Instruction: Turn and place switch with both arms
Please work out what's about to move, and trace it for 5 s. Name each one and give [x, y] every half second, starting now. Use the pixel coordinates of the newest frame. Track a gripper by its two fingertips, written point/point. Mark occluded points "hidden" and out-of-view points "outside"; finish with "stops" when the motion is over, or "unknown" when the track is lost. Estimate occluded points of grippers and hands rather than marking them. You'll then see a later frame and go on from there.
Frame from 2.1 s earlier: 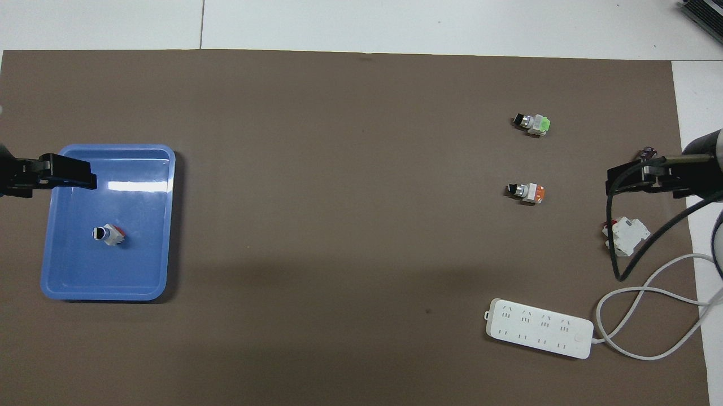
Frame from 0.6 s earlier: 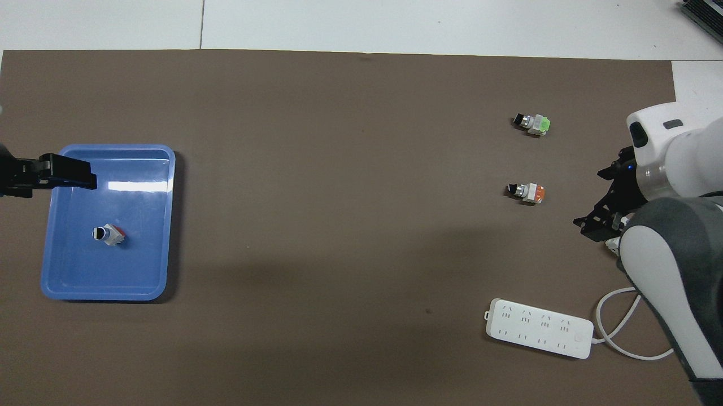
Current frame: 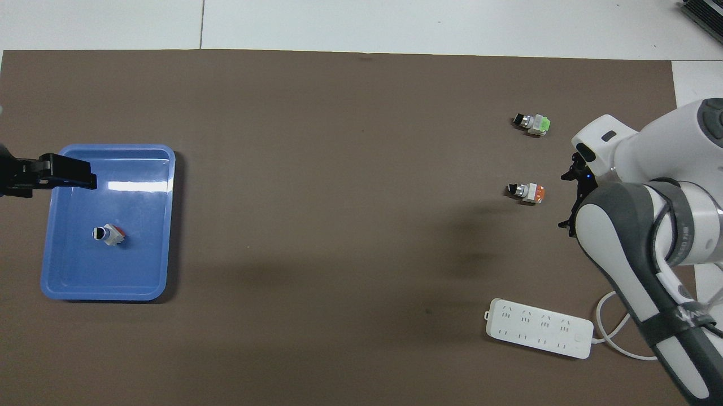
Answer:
selector switch with orange base: [525, 193] [525, 193] [525, 193] [525, 193] [525, 193] [525, 193] [525, 193] [525, 193] [526, 193] [519, 190] [507, 185]
robot's right gripper: [573, 185]/[571, 229] [562, 184]/[562, 225] [553, 186]/[552, 225] [549, 188]/[548, 227] [549, 183]/[548, 222] [546, 185]/[545, 220] [545, 186]/[544, 219] [544, 189]/[543, 220] [543, 189]/[542, 215] [542, 191]/[542, 209] [529, 185]/[531, 203]

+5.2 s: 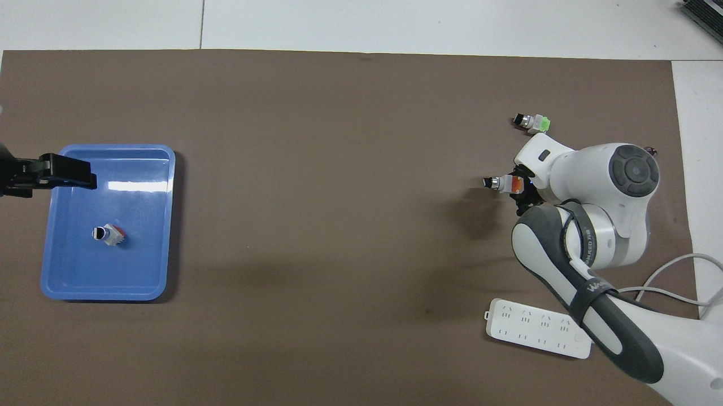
selector switch with orange base: [504, 184] [459, 179] [443, 187] [422, 202] [389, 227] [376, 237] [379, 234] stops
robot's left gripper: [100, 181]/[43, 189] [101, 181]/[44, 189] [121, 184]/[65, 189] [176, 194]/[136, 209] [257, 178]/[231, 213] [294, 184]/[280, 232] [307, 216]/[297, 251] [345, 216]/[336, 252] [359, 217]/[353, 250] [360, 212]/[355, 242] [364, 214]/[359, 239]
robot's right gripper: [517, 180]/[518, 199] [471, 174]/[471, 194] [459, 183]/[458, 207] [433, 195]/[434, 220] [400, 219]/[404, 245] [387, 228]/[391, 255] [389, 227]/[393, 253] stops

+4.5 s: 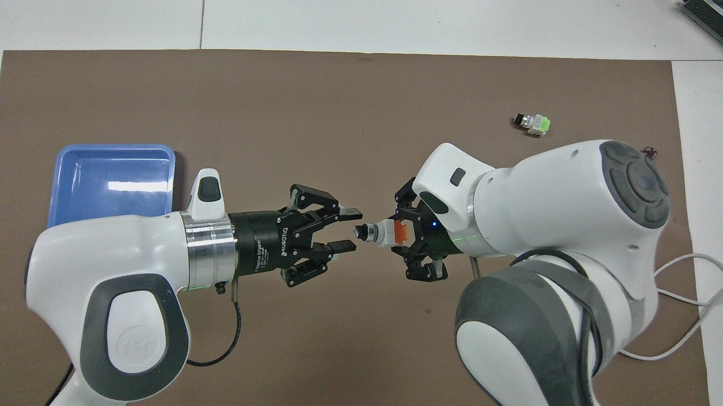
selector switch with orange base: [382, 232] [382, 232] [384, 231] [386, 229] [387, 228] [388, 227] [389, 227] [393, 223] [395, 222] [391, 223] [378, 223]
robot's left gripper: [360, 212]/[356, 242] [364, 214]/[359, 238] [371, 219]/[367, 238] [372, 223]/[369, 234] [373, 224]/[371, 229] [373, 223]/[371, 229] [374, 224]/[372, 228] [378, 220]/[375, 223] [386, 219]/[383, 219] [378, 224]/[374, 222] [361, 222]/[358, 219]
robot's right gripper: [392, 225]/[396, 251] [393, 225]/[396, 251] [394, 223]/[398, 250] [397, 222]/[400, 248] [399, 221]/[401, 247] [399, 220]/[402, 247] [399, 220]/[402, 246] [403, 216]/[405, 242] [407, 213]/[410, 240] [400, 217]/[403, 243] [387, 214]/[389, 242]

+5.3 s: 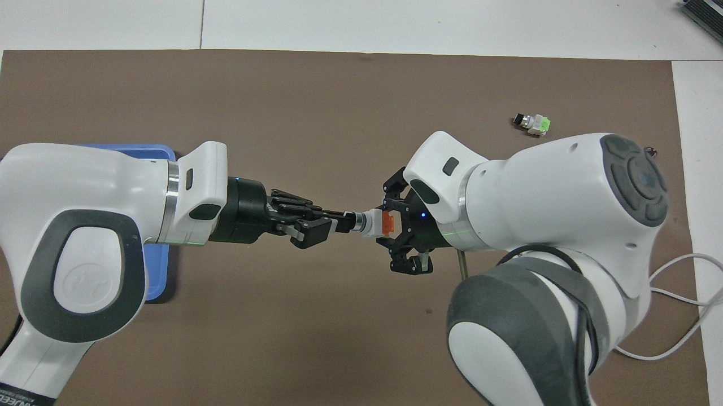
selector switch with orange base: [369, 223] [369, 223] [369, 223] [367, 222] [357, 213] [342, 198] [270, 181] [189, 188] [116, 202] [83, 208] [66, 216]
robot's left gripper: [350, 223]/[347, 220] [350, 223]/[347, 220] [349, 223]/[346, 220] [349, 223]/[346, 220] [332, 206]/[329, 204] [324, 197]/[321, 195] [255, 179]/[252, 177] [169, 184]/[165, 182] [110, 199]/[105, 197] [79, 206]/[75, 205] [63, 213]/[58, 212]
robot's right gripper: [379, 215]/[381, 242] [379, 215]/[381, 242] [379, 215]/[381, 242] [379, 215]/[381, 242] [390, 208]/[393, 252] [403, 199]/[404, 257] [449, 189]/[440, 245] [478, 187]/[449, 234] [548, 170]/[508, 204] [650, 162]/[604, 183] [705, 162]/[643, 166]

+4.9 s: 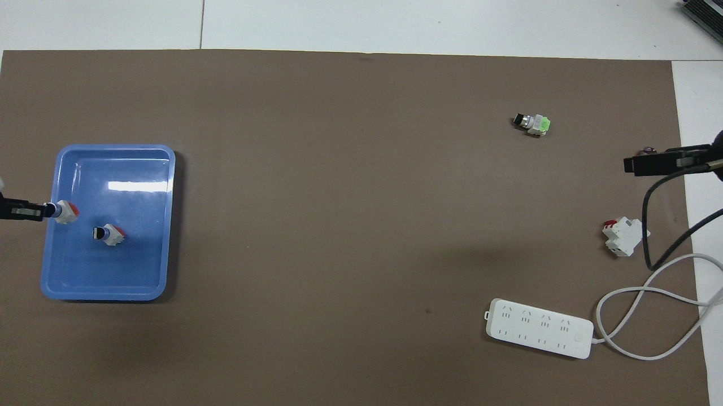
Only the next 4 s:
selector switch with orange base: [62, 211] [78, 230] stops
robot's left gripper: [65, 208]/[60, 207] [79, 227]/[75, 226] [82, 228]/[71, 226] [77, 202]/[50, 200] [95, 164]/[64, 161] [101, 163]/[44, 157] [79, 162]/[16, 157] [82, 164]/[19, 159] [85, 162]/[23, 158]
robot's right gripper: [693, 163]/[636, 170] [716, 174]/[646, 175] [711, 180]/[642, 181] [704, 183]/[635, 184] [691, 194]/[624, 194] [697, 198]/[630, 198] stops

